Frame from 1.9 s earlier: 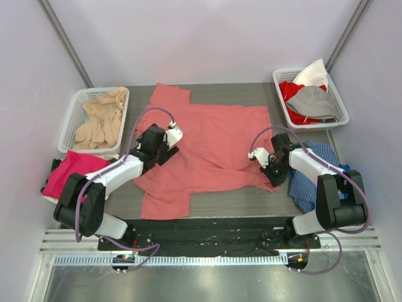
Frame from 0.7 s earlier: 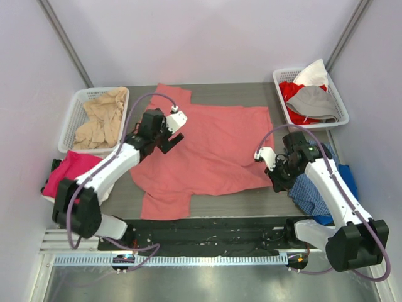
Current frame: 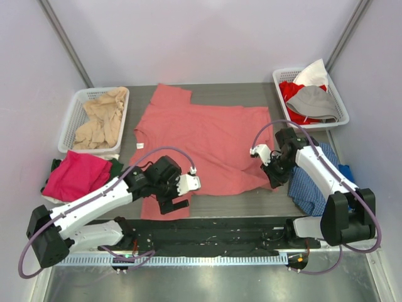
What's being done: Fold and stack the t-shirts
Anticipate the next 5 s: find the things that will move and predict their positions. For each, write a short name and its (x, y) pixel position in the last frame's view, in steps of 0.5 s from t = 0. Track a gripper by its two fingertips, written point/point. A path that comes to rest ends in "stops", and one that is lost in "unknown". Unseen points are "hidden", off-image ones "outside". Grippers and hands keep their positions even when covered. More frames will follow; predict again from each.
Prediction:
robot's left gripper: (171, 187)/(175, 209) (181, 193)/(183, 214) (184, 203)/(184, 223) (186, 204)/(186, 217) (186, 212)/(186, 214) (183, 205)/(183, 206) (180, 199)/(180, 209) (179, 199)/(179, 210) (177, 207)/(175, 219) (179, 208)/(177, 220) (180, 208)/(178, 220)

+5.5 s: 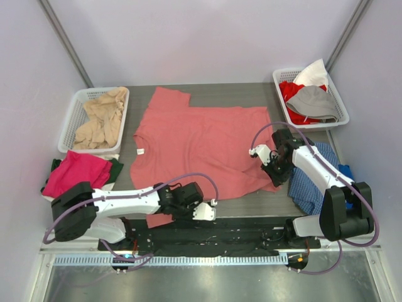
salmon pink t-shirt: (197, 153) (197, 152) (197, 147) (197, 142) (197, 139) stops
robot's left gripper: (185, 208)/(184, 217) (185, 208)/(185, 208) (177, 181)/(177, 182) (164, 160)/(164, 160) (172, 146)/(172, 146) (173, 144)/(173, 144) (176, 139)/(176, 140) (178, 134)/(178, 134) (177, 134)/(177, 135) (177, 133)/(178, 136) (172, 119)/(175, 132)
robot's right gripper: (275, 185)/(275, 185) (275, 186)/(275, 186) (276, 175)/(276, 175) (272, 158)/(272, 158) (270, 159)/(270, 159) (269, 157)/(269, 157) (269, 155)/(269, 155) (270, 155)/(270, 155) (270, 153)/(270, 153) stops

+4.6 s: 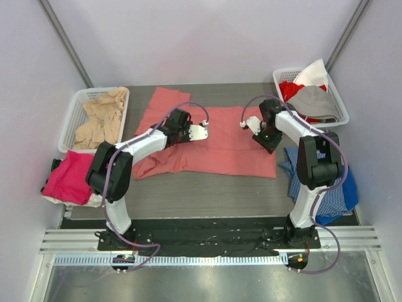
robot's left gripper: (177, 130)/(178, 137) (169, 122)/(173, 135) (159, 146)/(162, 160) (160, 153)/(161, 166) (160, 152)/(161, 158) (160, 154)/(160, 154) (152, 135)/(152, 135) (147, 130)/(147, 130) (144, 121)/(149, 129) (136, 117)/(147, 133) (140, 133)/(151, 151)
robot's right gripper: (270, 153)/(272, 150) (271, 153)/(272, 150) (271, 158)/(273, 155) (272, 158)/(273, 156) (272, 160)/(274, 158) (272, 160)/(274, 159) (272, 160)/(274, 159) (272, 162)/(274, 160) (272, 162)/(274, 161) (268, 161)/(276, 152) (257, 171)/(267, 156)

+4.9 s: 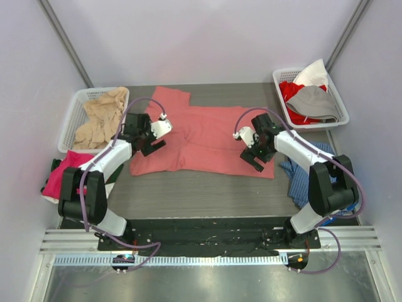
salmon pink t-shirt: (197, 137) (197, 137) (197, 137) (197, 139) (199, 149) (201, 159) (202, 163) stops
robot's left gripper: (139, 129)/(150, 147) (143, 142)/(153, 159) (144, 142)/(153, 159) (142, 145)/(148, 164) (145, 158)/(149, 179) (144, 169)/(148, 190) (144, 167)/(150, 187) (150, 132)/(160, 150) (153, 103)/(167, 117) (152, 106)/(165, 119) (150, 105)/(164, 118)
robot's right gripper: (258, 169)/(269, 154) (256, 173)/(266, 158) (256, 173)/(266, 158) (260, 175)/(269, 158) (266, 180)/(273, 163) (268, 191)/(274, 173) (268, 192)/(275, 174) (259, 154)/(271, 138) (258, 125)/(270, 118) (259, 123)/(271, 119) (257, 126)/(269, 122)

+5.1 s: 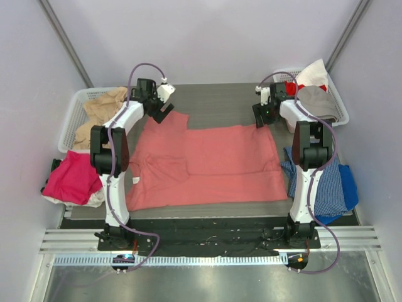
robot's left gripper: (150, 105)/(163, 118) (147, 106)/(161, 118) (152, 99)/(165, 109) (149, 103)/(161, 112) (153, 106)/(159, 111) (151, 106)/(158, 111) (151, 105)/(159, 110) (148, 110)/(154, 116) (146, 114)/(153, 121) (148, 117)/(152, 121) (150, 120)/(150, 120)

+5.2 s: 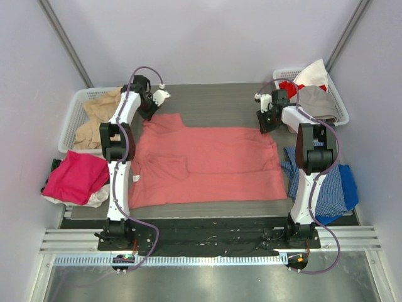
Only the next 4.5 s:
salmon pink t-shirt: (202, 164) (202, 164) (202, 162) (202, 162) (202, 164) (202, 170) (203, 175) (204, 177) stops
robot's left gripper: (150, 120)/(150, 120) (154, 118)/(154, 118) (153, 108)/(153, 108) (150, 109)/(150, 109) (149, 114)/(149, 114) (149, 139)/(149, 139) (146, 151)/(146, 151) (143, 154)/(143, 154) (141, 163)/(141, 163) (144, 165)/(144, 165)
robot's right gripper: (262, 132)/(265, 131) (265, 132)/(265, 132) (267, 129)/(267, 129) (269, 127)/(269, 127) (269, 135)/(269, 135) (269, 145)/(269, 145) (273, 161)/(273, 161) (275, 163)/(275, 163) (277, 169)/(277, 169) (278, 170)/(278, 170)

